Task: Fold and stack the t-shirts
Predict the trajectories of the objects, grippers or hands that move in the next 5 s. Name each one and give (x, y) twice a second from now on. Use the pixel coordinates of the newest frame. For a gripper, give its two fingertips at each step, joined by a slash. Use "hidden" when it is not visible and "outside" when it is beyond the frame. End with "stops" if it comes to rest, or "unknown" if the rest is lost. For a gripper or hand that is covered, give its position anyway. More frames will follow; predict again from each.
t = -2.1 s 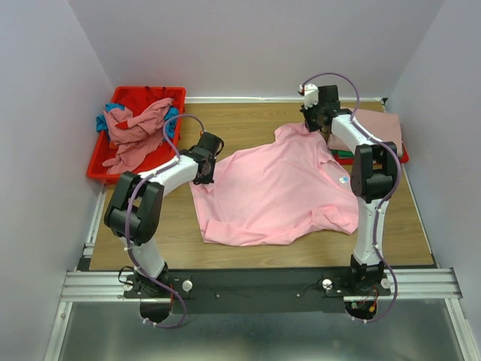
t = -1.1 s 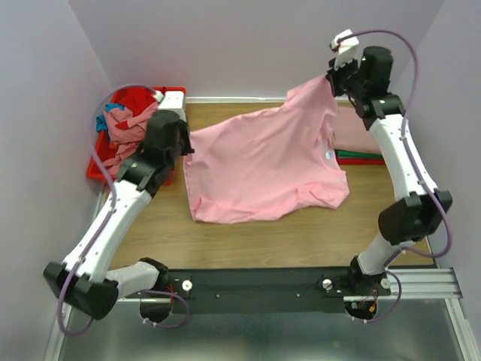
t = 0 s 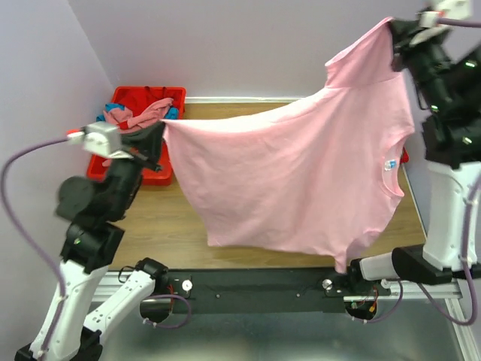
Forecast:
light pink t-shirt: (301, 161) (286, 169) (271, 177) (265, 182) (265, 184) (265, 188) stops
robot's left gripper: (163, 120)/(163, 120) (195, 157)/(195, 157) (184, 135)/(184, 135) (185, 139)/(185, 139) (184, 143)/(184, 143) (181, 144)/(181, 144) (182, 149)/(182, 149) (185, 152)/(185, 152) (186, 158)/(186, 158) (183, 159)/(183, 159) (185, 163)/(185, 163)
robot's right gripper: (388, 21)/(388, 21) (309, 104)/(309, 104) (301, 97)/(301, 97) (301, 108)/(301, 108) (304, 116)/(304, 116) (308, 125)/(308, 125) (308, 134)/(308, 134) (308, 139)/(308, 139) (309, 138)/(309, 138) (313, 135)/(313, 135) (314, 135)/(314, 135)

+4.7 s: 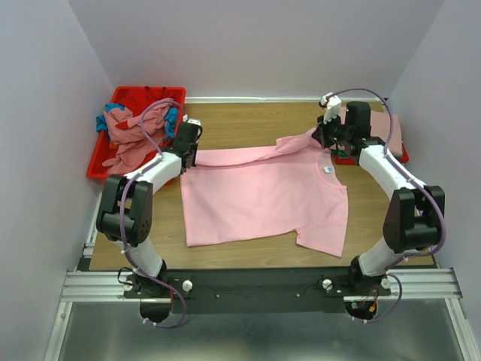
robot's left gripper: (184, 160)/(184, 160) (181, 165)/(188, 166) (169, 144)/(184, 145) (168, 154)/(184, 155) (174, 154)/(189, 156) (175, 153)/(191, 155) (176, 153)/(192, 155) (178, 154)/(193, 156) (178, 154)/(193, 156) (188, 155)/(203, 159) (219, 208)/(228, 208)
robot's right gripper: (313, 135)/(313, 135) (314, 135)/(314, 135) (313, 142)/(313, 142) (315, 155)/(315, 155) (315, 171)/(315, 171) (311, 172)/(320, 160) (282, 175)/(287, 169) (283, 175)/(283, 175) (277, 176)/(277, 176) (307, 159)/(311, 156) (316, 194)/(324, 188)

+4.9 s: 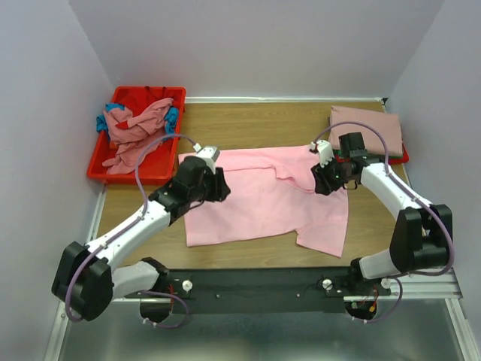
light pink t-shirt: (265, 196) (265, 196) (265, 196) (265, 196) (265, 196) (265, 196) (265, 196) (261, 204) (258, 217) stops
robot's left gripper: (220, 189)/(229, 191) (207, 238)/(216, 232) (221, 238)/(230, 238) (246, 241)/(255, 245) (242, 236)/(250, 239) (242, 236)/(250, 239) (246, 235)/(247, 236) (243, 243)/(243, 243) (233, 264)/(233, 264) (238, 256)/(247, 259) (236, 202)/(247, 205)
robot's right gripper: (316, 191)/(323, 185) (317, 196)/(327, 190) (317, 194)/(327, 187) (317, 194)/(327, 187) (317, 194)/(327, 187) (317, 194)/(327, 187) (317, 194)/(327, 187) (316, 194)/(326, 187) (318, 193)/(328, 187) (324, 177)/(334, 174) (328, 173)/(334, 172)

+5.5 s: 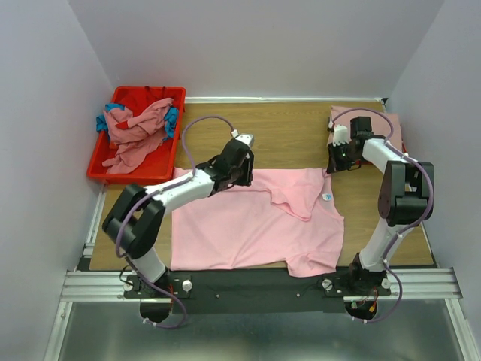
robot's right gripper: (328, 172)/(328, 172) (333, 169)/(333, 169) (335, 167)/(339, 166) (328, 172)/(331, 171) (327, 172)/(329, 172) (326, 173)/(330, 172) (331, 168)/(331, 168) (336, 164)/(336, 164) (339, 166)/(339, 166) (342, 165)/(342, 165) (344, 162)/(351, 160)

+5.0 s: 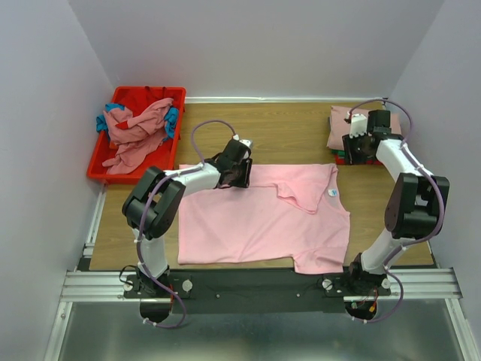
light pink t-shirt: (264, 215) (264, 215) (264, 215) (264, 215) (264, 215) (264, 215) (264, 215) (264, 215) (263, 215) (262, 208) (270, 192)
robot's left gripper: (240, 182)/(248, 183) (233, 155)/(247, 158) (197, 180)/(203, 179) (190, 191)/(195, 189) (183, 167)/(197, 164) (166, 156)/(187, 156) stops
robot's right gripper: (344, 162)/(351, 160) (325, 166)/(333, 162) (312, 172)/(319, 167) (310, 178)/(316, 174) (310, 180)/(316, 176) (323, 171)/(333, 166) (325, 174)/(338, 171) (324, 174)/(336, 172) (329, 173)/(329, 173) (321, 158)/(321, 158) (315, 132)/(316, 132)

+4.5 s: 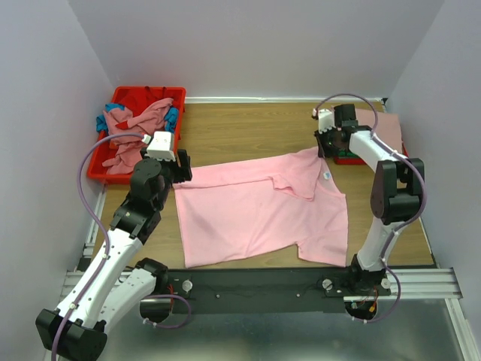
light pink t-shirt: (262, 208) (270, 192) stops
robot's left gripper: (167, 155)/(188, 156) (167, 155)/(188, 156) (189, 160)/(209, 163) (245, 233)/(259, 241) (238, 266)/(252, 277) (230, 265)/(243, 275) (225, 252)/(236, 258) (222, 246)/(233, 252) (219, 244)/(230, 249) (218, 250)/(228, 255) (218, 251)/(225, 255)
robot's right gripper: (320, 156)/(320, 156) (315, 131)/(315, 130) (306, 131)/(324, 122) (307, 170)/(319, 153) (309, 189)/(321, 173) stops

